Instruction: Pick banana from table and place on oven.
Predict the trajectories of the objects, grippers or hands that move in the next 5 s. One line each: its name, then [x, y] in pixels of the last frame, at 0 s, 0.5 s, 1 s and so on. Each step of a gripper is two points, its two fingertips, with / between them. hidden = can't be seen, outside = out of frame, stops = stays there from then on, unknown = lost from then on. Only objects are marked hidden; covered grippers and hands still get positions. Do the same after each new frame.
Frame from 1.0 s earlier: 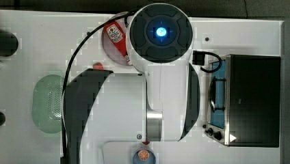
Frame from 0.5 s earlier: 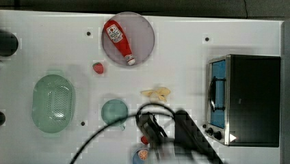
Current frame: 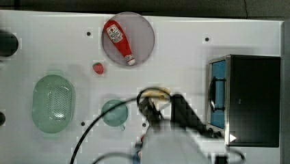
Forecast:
peeled yellow banana: [157, 93] [157, 93] [157, 94] [157, 95] hidden hidden hidden [189, 75] [244, 81] [276, 96] [258, 94]
gripper: [171, 136]/[151, 108] [165, 115]/[152, 96] [166, 108]/[155, 91] [165, 100]/[155, 85] [160, 104]/[155, 96] [158, 103]/[154, 96] [164, 91]/[157, 82] [183, 91]/[176, 79] [240, 93]/[234, 82] [283, 110]/[277, 101] [268, 107]/[259, 96]

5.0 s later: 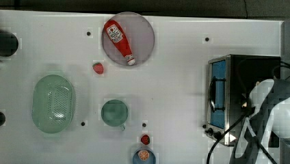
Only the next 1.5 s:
gripper: [269, 108]/[261, 97] [272, 112]/[256, 93] [268, 113]/[248, 93] [203, 100]/[183, 73]

